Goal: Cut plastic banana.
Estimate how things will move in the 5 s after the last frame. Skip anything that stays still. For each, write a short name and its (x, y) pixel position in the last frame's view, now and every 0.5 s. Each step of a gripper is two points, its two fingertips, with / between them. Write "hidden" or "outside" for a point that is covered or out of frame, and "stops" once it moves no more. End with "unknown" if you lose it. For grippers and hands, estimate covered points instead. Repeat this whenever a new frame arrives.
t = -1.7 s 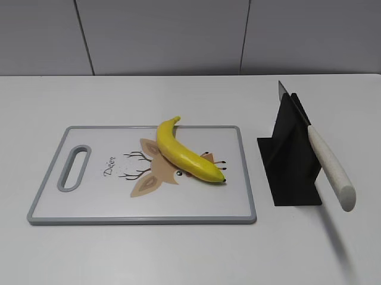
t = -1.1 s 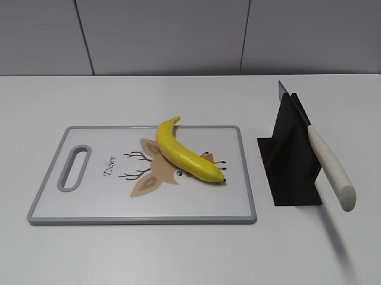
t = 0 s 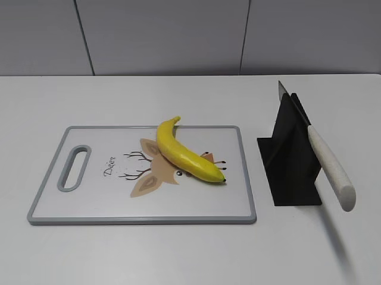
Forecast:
white-handled knife: (313, 137) (313, 137) (313, 137) (313, 137) (313, 137) (313, 137) (313, 137) (317, 134) (323, 125) (323, 107) (292, 83)
robot's right gripper: outside outside outside outside outside (325, 166)/(361, 157) (308, 185)/(343, 177) (318, 184)/(332, 181) (326, 164)/(341, 162) (333, 130)/(346, 127) (309, 92)/(318, 86)

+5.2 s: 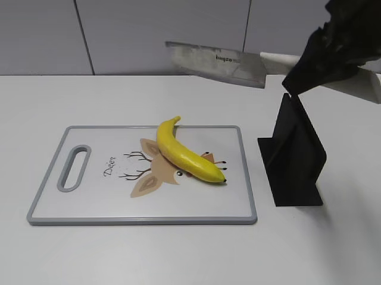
white-handled knife: (271, 69) (253, 65) (234, 61) (220, 66) (211, 73) (206, 78) (203, 94) (200, 109) (198, 118) (197, 126) (197, 134)
robot's left gripper: outside outside (35, 48)/(46, 85) (110, 48)/(113, 81) (134, 65)/(135, 86) (131, 82)/(131, 83) (134, 95)/(134, 95) (137, 113)/(137, 113) (141, 137)/(141, 137) (145, 149)/(145, 149) (146, 149)/(146, 149)
robot's right gripper: (289, 88)/(297, 82) (291, 94)/(294, 89) (270, 75)/(270, 68) (259, 76)/(258, 69) (247, 83)/(246, 77) (244, 78)/(243, 71) (246, 101)/(244, 94) (248, 122)/(247, 115) (244, 136)/(242, 129) (243, 147)/(242, 140) (242, 147)/(240, 140)

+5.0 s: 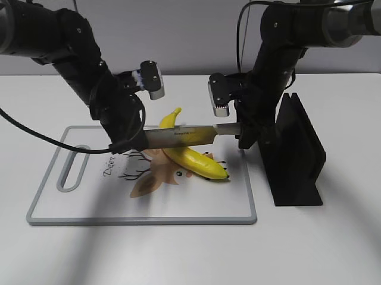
white-handled knife: (196, 135) (199, 125) (207, 118) (221, 110) (239, 64) (263, 28) (310, 30) (336, 75) (339, 106) (335, 111) (331, 113)
robot's left gripper: (146, 149)/(146, 149) (141, 148)/(141, 148) (138, 111)/(137, 122) (138, 61)/(143, 90) (85, 8)/(106, 35) outside/(14, 44) outside outside outside stops
robot's right gripper: (242, 147)/(240, 140) (239, 144)/(238, 138) (242, 119)/(240, 112) (250, 107)/(248, 100) (257, 73)/(261, 66) (271, 40)/(280, 36) (325, 34)/(338, 31) (340, 97)/(354, 97) (344, 120)/(357, 120) (335, 124)/(349, 124) (328, 127)/(342, 128)

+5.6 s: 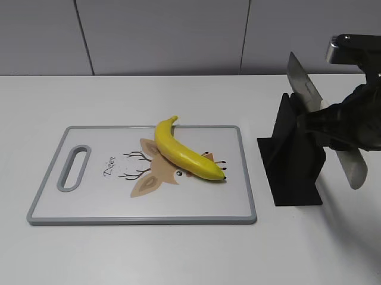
white-handled knife: (326, 116) (325, 115) (324, 115) (328, 105) (323, 112) (315, 126) (314, 129) stops
robot's right gripper: (320, 140)/(333, 140) (330, 130)/(343, 130) (322, 137)/(336, 137) (328, 120)/(342, 118) (325, 131)/(338, 130) (314, 146)/(326, 145) (311, 146)/(324, 146) (299, 151)/(335, 149) (296, 133)/(339, 129) (327, 160)/(362, 137) outside

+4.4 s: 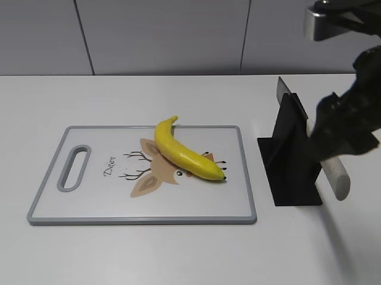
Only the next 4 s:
robot's right gripper: (307, 144)/(346, 128) (371, 185)/outside outside outside outside stops

